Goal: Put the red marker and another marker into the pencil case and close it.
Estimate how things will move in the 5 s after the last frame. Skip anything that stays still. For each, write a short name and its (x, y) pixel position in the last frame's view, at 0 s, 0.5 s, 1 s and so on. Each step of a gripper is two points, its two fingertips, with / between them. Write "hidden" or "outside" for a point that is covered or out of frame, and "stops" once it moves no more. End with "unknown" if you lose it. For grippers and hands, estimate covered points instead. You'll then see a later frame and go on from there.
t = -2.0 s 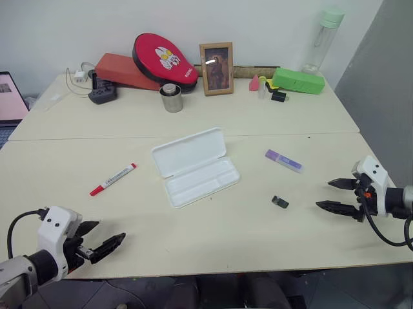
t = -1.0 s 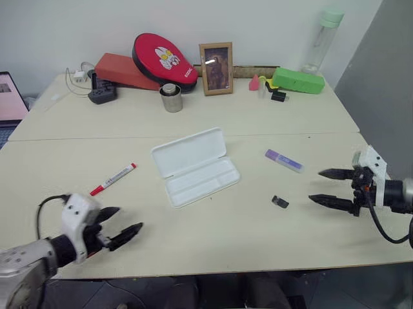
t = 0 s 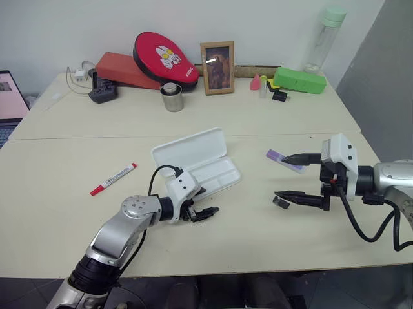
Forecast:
white plastic pencil case: (196, 167) (193, 172) (191, 179) (202, 189) stops
red and white marker: (114, 180) (114, 180) (114, 180) (114, 180) (114, 180) (114, 180) (114, 180) (114, 180) (114, 180) (114, 180) (121, 170)
left gripper: (206, 190)/(219, 209) (205, 195)/(211, 205) (202, 205)/(205, 209) (203, 218)/(206, 222) (204, 218)/(206, 222) (210, 208)/(211, 227) (185, 188)/(192, 214) (117, 160)/(136, 176) (107, 166)/(125, 177) (114, 175)/(125, 182) (122, 166)/(127, 170)
right gripper: (281, 160)/(274, 192) (280, 159)/(275, 192) (281, 157)/(275, 191) (281, 159)/(275, 193) (282, 161)/(275, 195) (283, 162)/(276, 195) (278, 157)/(272, 191) (267, 145)/(262, 182) (266, 144)/(261, 181) (268, 147)/(263, 185) (268, 154)/(266, 194)

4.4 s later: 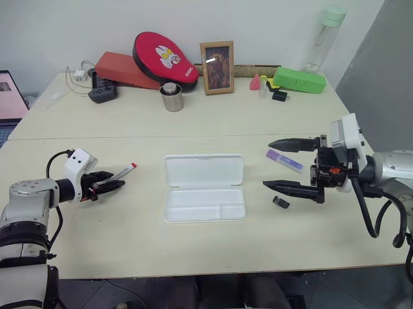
red and white marker: (114, 180) (116, 182) (145, 125) (188, 173) (206, 189) (208, 193) stops
flat purple marker: (285, 161) (285, 161) (285, 161) (285, 161) (285, 161) (285, 161) (285, 161) (285, 161) (285, 161) (286, 158) (253, 175)
left gripper: (114, 174)/(125, 182) (117, 178)/(122, 181) (143, 121)/(149, 127) (187, 168)/(190, 176) (208, 185)/(209, 193) (213, 185)/(213, 200) (226, 178)/(227, 203) (249, 156)/(257, 186) (247, 138)/(260, 167) (244, 135)/(258, 163) (210, 146)/(221, 176)
right gripper: (268, 145)/(263, 182) (267, 155)/(265, 195) (272, 151)/(269, 191) (280, 152)/(274, 190) (283, 157)/(275, 194) (283, 160)/(275, 196) (289, 157)/(278, 188) (299, 148)/(283, 168) (296, 156)/(283, 171) (295, 159)/(288, 168) (264, 174)/(260, 183)

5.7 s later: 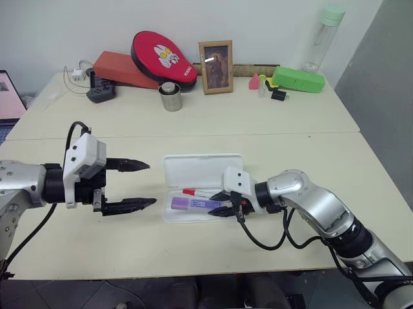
flat purple marker: (197, 204) (194, 208) (190, 214) stops
small black eraser: hidden hidden hidden hidden (280, 202) (280, 201) (274, 198) (243, 191) (228, 209) (228, 212) (228, 215)
left gripper: (150, 167)/(157, 200) (155, 169)/(161, 203) (157, 170)/(164, 203) (162, 170)/(168, 204) (201, 175)/(206, 209) (214, 177)/(217, 212) (212, 177)/(215, 212) (203, 185)/(203, 220) (193, 183)/(195, 218) stops
right gripper: (209, 198)/(208, 213) (205, 200)/(203, 216) (199, 203)/(199, 222) (199, 191)/(197, 223) (271, 179)/(259, 203) (285, 188)/(274, 200) (274, 194)/(270, 199) (239, 187)/(237, 192) (227, 205)/(225, 210) (228, 201)/(228, 222) (231, 191)/(230, 221)

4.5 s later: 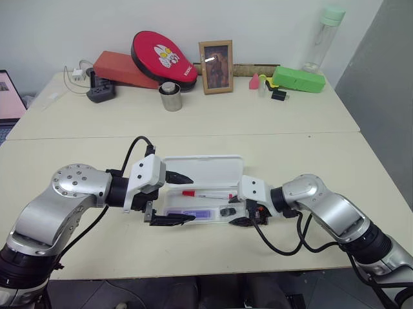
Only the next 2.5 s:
white plastic pencil case: (203, 189) (203, 189) (203, 189) (203, 189) (203, 194) (203, 204)
left gripper: (194, 182)/(196, 218) (194, 182)/(196, 217) (167, 165)/(177, 197) (151, 156)/(166, 187) (147, 153)/(163, 182) (157, 160)/(170, 192)
right gripper: (228, 201)/(228, 222) (231, 191)/(230, 221) (233, 131)/(228, 142) (221, 142)/(220, 145) (219, 157)/(217, 160) (223, 191)/(221, 194)

